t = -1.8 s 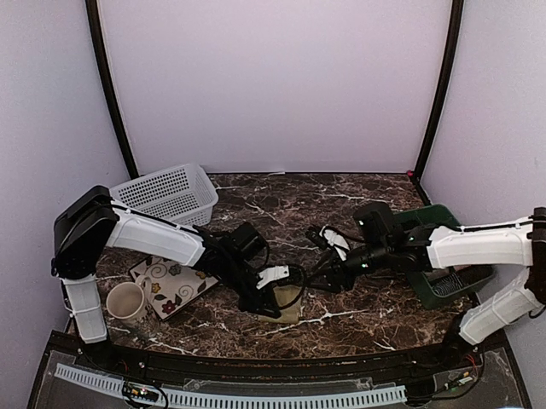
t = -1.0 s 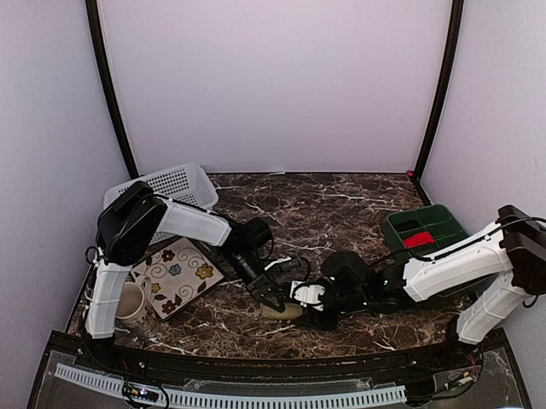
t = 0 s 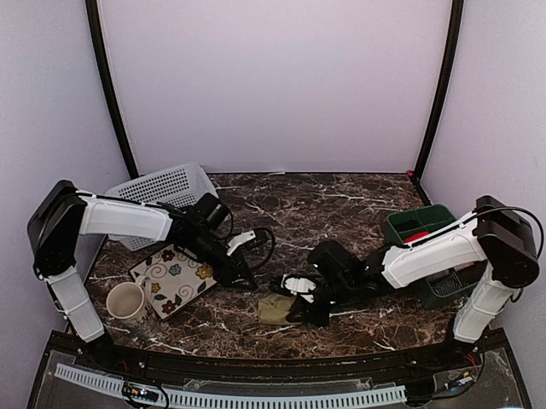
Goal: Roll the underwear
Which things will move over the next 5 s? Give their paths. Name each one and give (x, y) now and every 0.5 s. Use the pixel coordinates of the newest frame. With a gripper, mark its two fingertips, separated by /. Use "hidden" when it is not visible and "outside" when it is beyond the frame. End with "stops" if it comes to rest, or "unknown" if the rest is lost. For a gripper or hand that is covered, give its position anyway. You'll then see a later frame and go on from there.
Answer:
robot's left gripper: (253, 279)/(256, 289) (255, 299)/(254, 319) (273, 302)/(272, 318) (283, 310)/(283, 315) (284, 308)/(285, 311) (283, 308)/(284, 310) (284, 309)/(286, 310) (283, 310)/(285, 311) (266, 288)/(272, 293) (254, 281)/(256, 298) (275, 296)/(275, 313)
robot's right gripper: (289, 318)/(289, 316) (284, 309)/(285, 308) (284, 309)/(285, 309) (297, 292)/(302, 284) (322, 288)/(329, 275) (318, 308)/(322, 291) (303, 323)/(305, 307) (293, 318)/(294, 307) (291, 315)/(292, 310) (290, 310)/(291, 305) (291, 310)/(291, 306)

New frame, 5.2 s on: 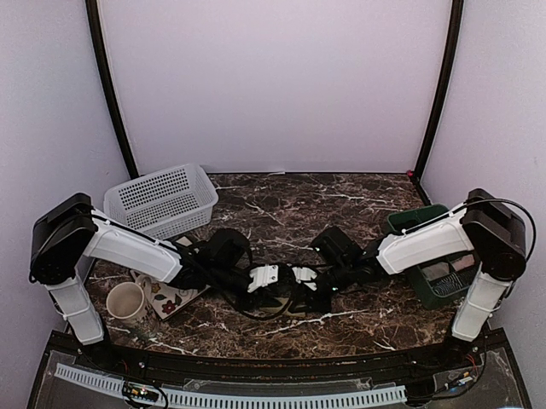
olive-tan underwear: (283, 304) (283, 305) (283, 305) (293, 308) (301, 310) (302, 310) hidden hidden hidden hidden (313, 244)
robot's left gripper: (280, 296)/(279, 305) (269, 300)/(269, 316) (273, 302)/(273, 313) (281, 309)/(280, 314) (284, 311)/(284, 314) (284, 312)/(284, 315) (285, 313)/(285, 316) (285, 313)/(285, 316) (284, 313)/(284, 316) (272, 290)/(275, 313) (244, 203)/(266, 228)
robot's right gripper: (291, 310)/(292, 306) (293, 308)/(294, 304) (293, 308)/(294, 304) (305, 303)/(309, 287) (320, 294)/(325, 276) (319, 322)/(319, 306) (313, 329)/(312, 309) (303, 321)/(302, 302) (300, 318)/(300, 305) (300, 316)/(300, 309) (316, 264)/(320, 258)

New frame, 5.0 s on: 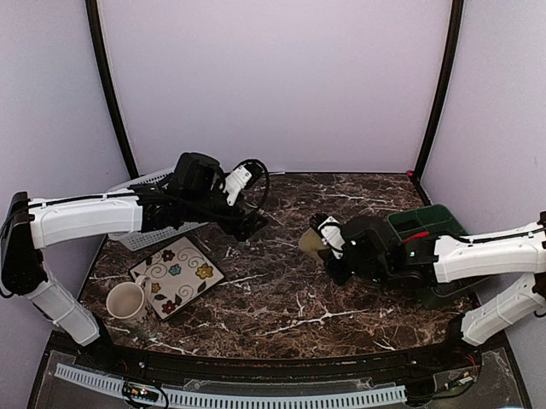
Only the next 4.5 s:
olive-tan underwear: (313, 244) (388, 242) (464, 241) (460, 242) (455, 245) stops
robot's left gripper: (242, 197)/(266, 221) (235, 177)/(266, 191) (229, 177)/(259, 187) (226, 179)/(255, 189) (222, 181)/(251, 189) (220, 182)/(248, 189) (221, 182)/(249, 190) (211, 165)/(239, 167) (173, 177)/(202, 171) (170, 221)/(202, 217)
robot's right gripper: (321, 252)/(326, 247) (409, 175)/(416, 178) (473, 232)/(478, 237) (467, 236)/(471, 239) (459, 238)/(463, 241) (449, 247)/(454, 251) (450, 235)/(462, 248) (445, 191)/(467, 216) (387, 160)/(416, 174) (385, 200)/(414, 207)

